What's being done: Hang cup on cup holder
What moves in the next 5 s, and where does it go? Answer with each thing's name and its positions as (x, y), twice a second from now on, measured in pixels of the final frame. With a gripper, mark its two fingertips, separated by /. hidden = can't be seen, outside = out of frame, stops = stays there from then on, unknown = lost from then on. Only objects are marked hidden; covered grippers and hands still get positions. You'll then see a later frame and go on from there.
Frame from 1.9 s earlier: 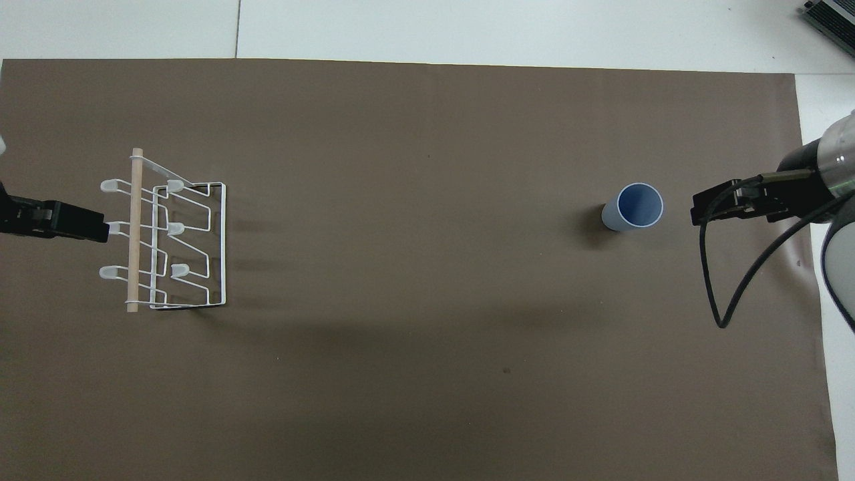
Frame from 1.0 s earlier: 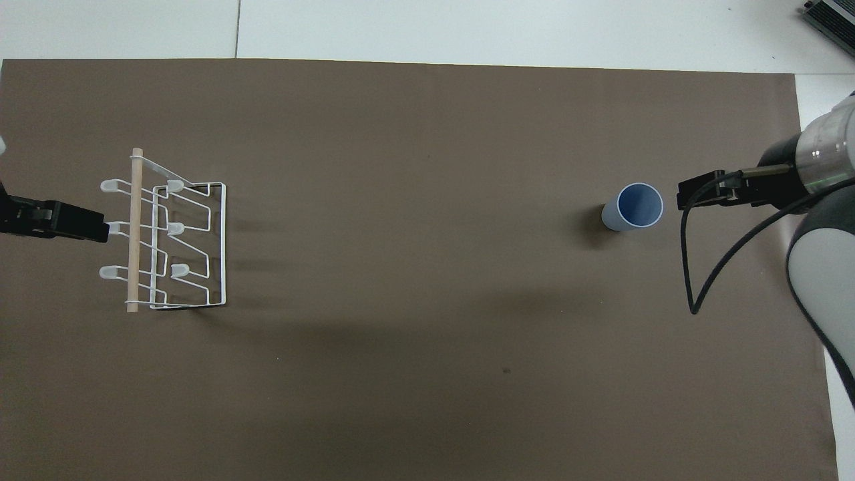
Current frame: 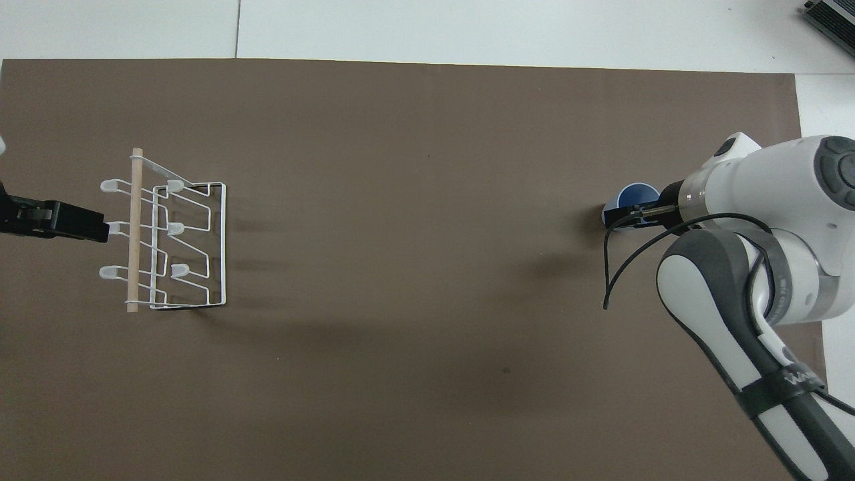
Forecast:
blue plastic cup: (633, 207) (633, 207) (633, 207) (630, 207) (629, 207) (626, 205) (615, 195) (574, 182) (494, 179) (425, 186) (361, 184)
robot's left gripper: (102, 231)/(26, 226) (102, 231)/(26, 226) (102, 231)/(26, 226) (102, 231)/(26, 226) (102, 231)/(25, 226) (103, 233)/(28, 228) (126, 235)/(54, 242) (157, 228)/(96, 264) (198, 209)/(172, 278) (216, 191)/(220, 266) (223, 172)/(235, 242)
robot's right gripper: (658, 216)/(608, 221) (636, 207)/(589, 213) (622, 205)/(577, 210) (612, 211)/(587, 216) (603, 212)/(599, 212) (602, 211)/(598, 212) (595, 204)/(592, 205) (559, 187)/(555, 188) (480, 187)/(476, 188) (404, 195)/(400, 195) (347, 176)/(343, 176)

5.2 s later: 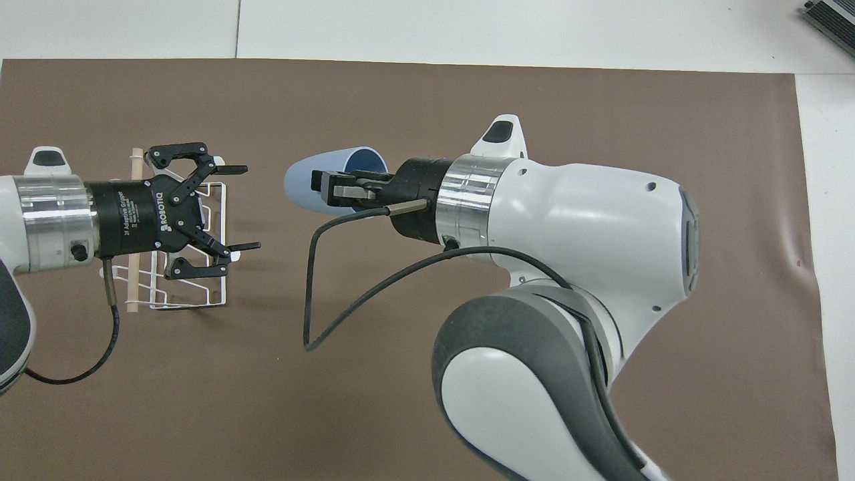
blue plastic cup: (337, 180) (311, 197) (299, 204) (297, 208) (298, 211) (293, 215) (258, 211) (209, 204) (167, 190) hidden hidden
robot's left gripper: (243, 170)/(255, 239) (245, 154)/(261, 226) (257, 163)/(270, 237) (271, 170)/(281, 244) (279, 179)/(286, 237) (277, 181)/(284, 239) (247, 186)/(247, 241) (195, 168)/(185, 221) (143, 150)/(119, 196) (133, 134)/(105, 176) (142, 131)/(114, 171)
robot's right gripper: (320, 180)/(316, 180) (277, 206)/(272, 207) (276, 207)/(271, 207) (277, 209)/(272, 209) (278, 211)/(273, 211) (302, 208)/(259, 210) (308, 211)/(263, 213) (380, 215)/(339, 225) (507, 222)/(472, 240) (629, 233)/(590, 245) (672, 263)/(630, 268)

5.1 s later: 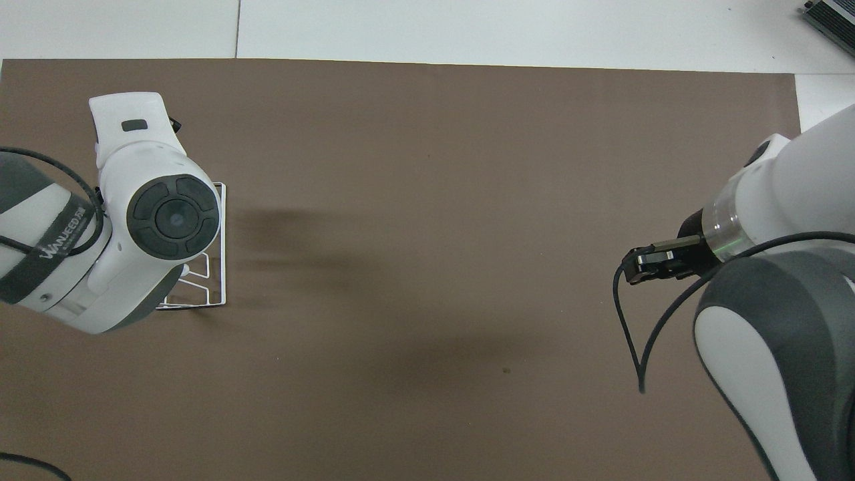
blue plastic cup: hidden (139, 168) (158, 177) (191, 191) stops
robot's left gripper: (142, 132)/(113, 171) (148, 137)/(117, 175) (154, 140)/(120, 180) (161, 130)/(121, 177) (194, 129)/(154, 176) (207, 161)/(150, 197) (186, 202)/(113, 211) (136, 220)/(58, 219) (136, 219)/(58, 218) (89, 209)/(11, 209) (80, 223)/(3, 222)
robot's right gripper: (675, 270)/(632, 275) (670, 291)/(624, 295) (675, 290)/(622, 295) (678, 289)/(622, 295) stops

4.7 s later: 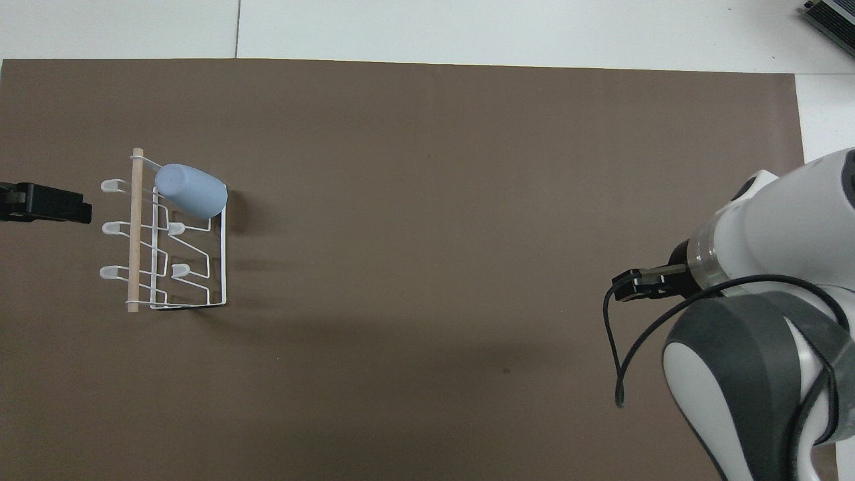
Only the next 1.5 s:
robot's left gripper: (84, 212)/(7, 211) (83, 225)/(7, 224) (79, 226)/(2, 224) (79, 233)/(2, 230)

